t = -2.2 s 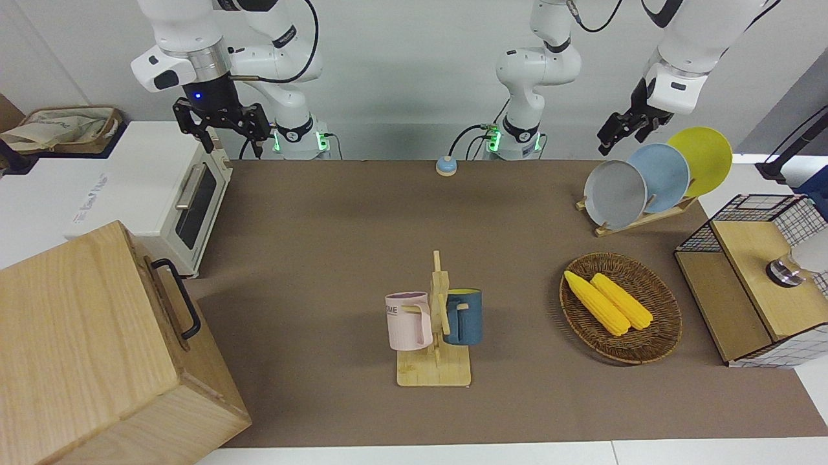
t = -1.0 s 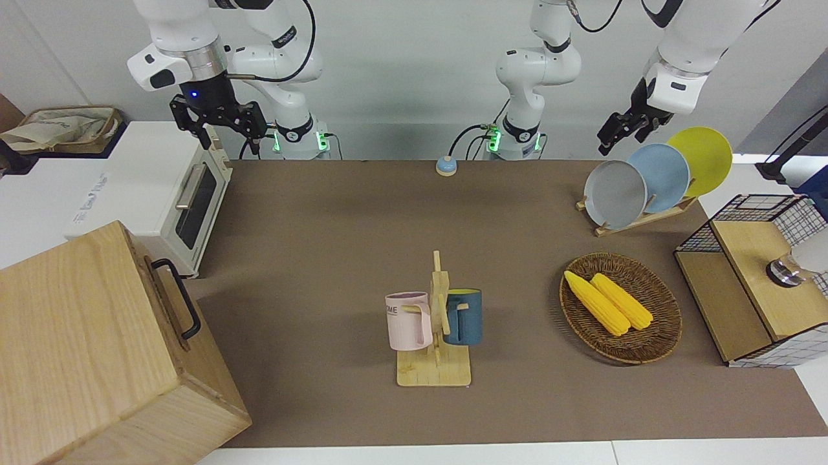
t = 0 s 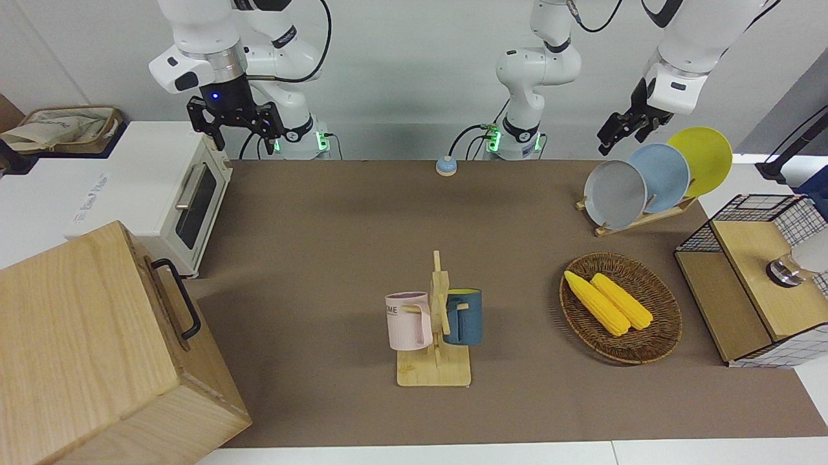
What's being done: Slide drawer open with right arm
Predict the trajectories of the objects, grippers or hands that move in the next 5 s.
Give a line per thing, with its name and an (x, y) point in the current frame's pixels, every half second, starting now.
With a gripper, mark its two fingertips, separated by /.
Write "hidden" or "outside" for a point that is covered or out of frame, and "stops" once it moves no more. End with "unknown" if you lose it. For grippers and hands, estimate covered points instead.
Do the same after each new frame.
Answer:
robot's right gripper: (225, 148)/(271, 152) (233, 156)/(279, 160) (235, 162)/(281, 168) (241, 172)/(287, 178) (248, 186)/(288, 194) (253, 202)/(283, 212) (248, 212)/(270, 225) (234, 219)/(252, 235) (214, 242)/(233, 257) (197, 258)/(217, 274) (169, 277)/(189, 291)

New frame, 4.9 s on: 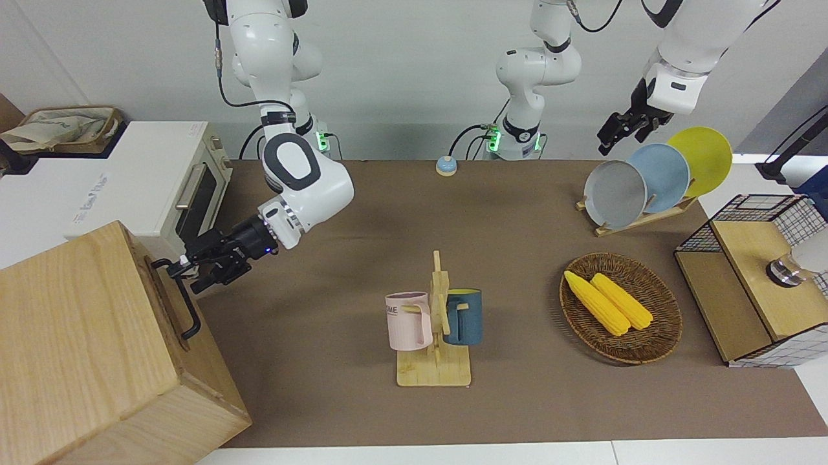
wooden drawer with black handle: (103, 346) (104, 346) (106, 345) (154, 319) (194, 299) (217, 287) (229, 281) (237, 276) stops
small green packet: hidden hidden hidden (171, 297) (214, 275) (238, 261) (252, 253) (260, 248) stops
robot's right gripper: (170, 274)/(192, 290) (166, 287)/(177, 295) (171, 290)/(176, 294) (221, 265)/(225, 269) (265, 241)/(269, 245) (289, 227)/(292, 231) (301, 219)/(304, 223) (308, 215)/(311, 219) (305, 211)/(312, 219) (303, 196)/(322, 217) (319, 189)/(340, 208)

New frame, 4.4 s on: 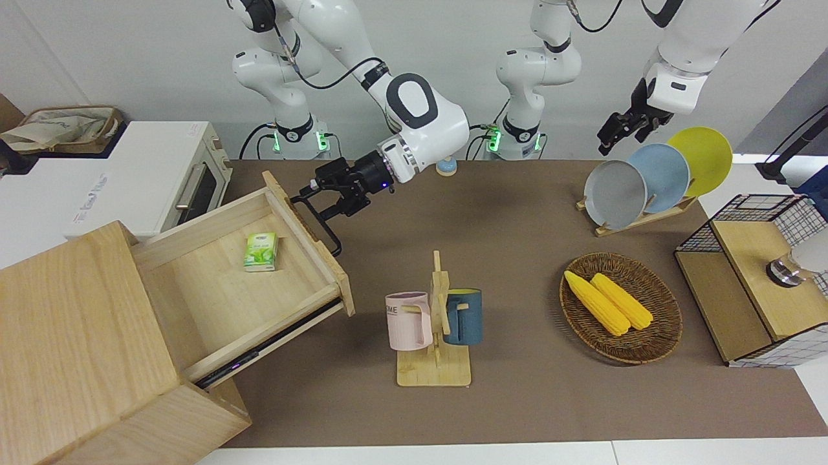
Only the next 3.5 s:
robot's right gripper: (303, 197)/(321, 217) (316, 192)/(335, 211) (312, 173)/(343, 191) (275, 158)/(320, 172) (222, 150)/(268, 161) (196, 154)/(239, 161) (182, 155)/(226, 160) (184, 156)/(228, 160)

